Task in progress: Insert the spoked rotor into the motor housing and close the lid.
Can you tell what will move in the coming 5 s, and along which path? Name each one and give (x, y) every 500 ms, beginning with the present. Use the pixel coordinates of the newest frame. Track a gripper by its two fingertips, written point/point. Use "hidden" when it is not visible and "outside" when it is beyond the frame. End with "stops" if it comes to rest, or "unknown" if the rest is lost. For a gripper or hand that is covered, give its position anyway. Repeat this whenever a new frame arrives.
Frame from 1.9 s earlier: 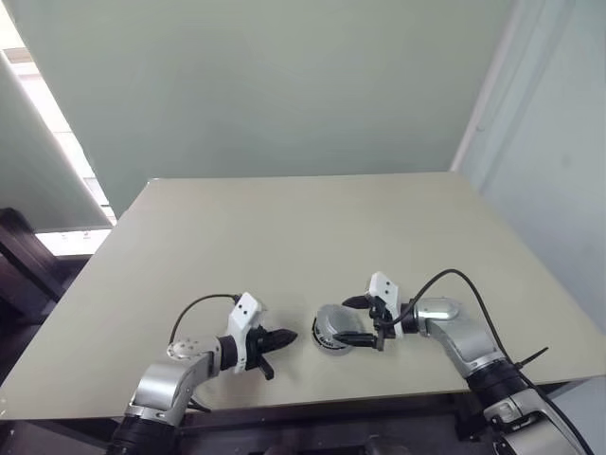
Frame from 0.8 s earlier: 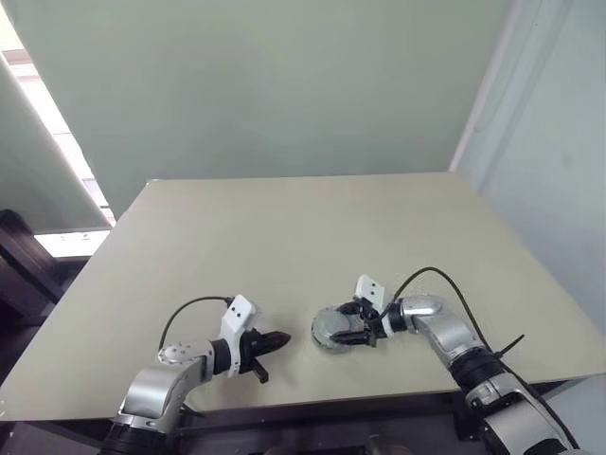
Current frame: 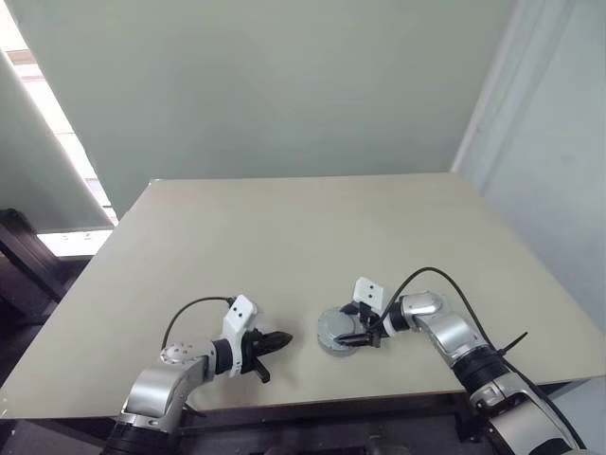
left gripper: (293, 337)/(289, 338) (294, 337)/(291, 339) (312, 333)/(308, 336) (331, 330)/(327, 334) (328, 331)/(324, 335) (328, 331)/(324, 335) (328, 331)/(324, 335) (328, 332)/(324, 335) (326, 332)/(323, 335) (320, 331)/(317, 334) (315, 331)/(312, 334)
right gripper: (333, 339)/(339, 310) (333, 340)/(339, 311) (333, 341)/(340, 311) (334, 342)/(341, 312) (334, 342)/(341, 312) (335, 342)/(344, 311) (344, 326)/(354, 307) (355, 310)/(366, 315) (347, 318)/(362, 335) (346, 317)/(356, 329) (346, 316)/(351, 324)

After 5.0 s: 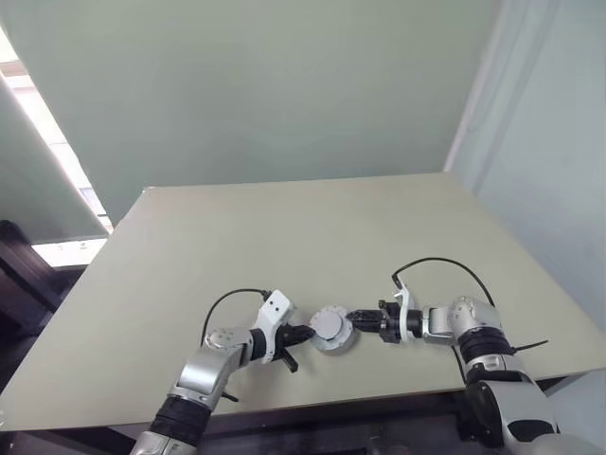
grey round lid: (330, 326) (330, 327) (323, 327) (313, 322) (309, 315) (308, 310) (309, 307) (311, 305) (311, 301) (267, 288) (227, 282)
grey motor housing: (333, 335) (333, 335) (326, 335) (317, 329) (312, 322) (309, 316) (310, 313) (312, 309) (312, 306) (269, 292) (231, 286)
left gripper: (315, 331)/(312, 334) (315, 334)/(304, 324) (307, 316)/(301, 321) (291, 310)/(286, 316) (295, 308)/(288, 322) (305, 302)/(295, 326) (305, 297)/(297, 321) (304, 295)/(298, 317) (302, 292)/(299, 314) (259, 279)/(261, 301) (224, 273)/(229, 292)
right gripper: (346, 316)/(351, 324) (343, 317)/(349, 324) (339, 317)/(345, 325) (332, 311)/(337, 320) (327, 304)/(332, 315) (325, 299)/(330, 311) (326, 298)/(331, 308) (325, 297)/(333, 307) (324, 297)/(333, 305) (327, 301)/(335, 307) (326, 308)/(341, 303)

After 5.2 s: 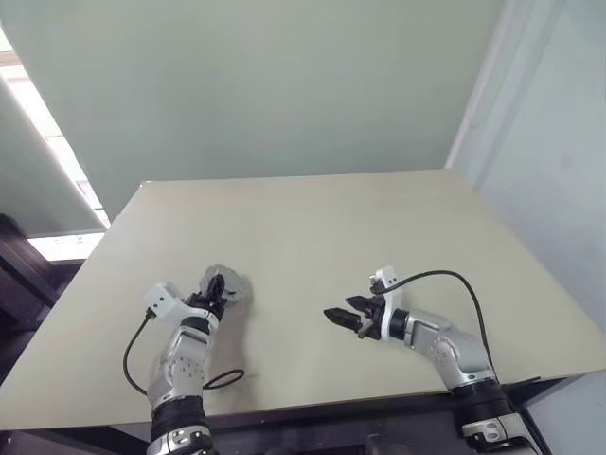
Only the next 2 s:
grey round lid: (221, 283) (216, 284) (205, 285) (207, 286) (203, 292)
grey motor housing: (225, 287) (222, 287) (211, 289) (211, 290) (206, 297)
left gripper: (219, 274)/(224, 292) (214, 275)/(218, 292) (205, 276)/(205, 291) (221, 274)/(195, 291) (188, 264)/(148, 274)

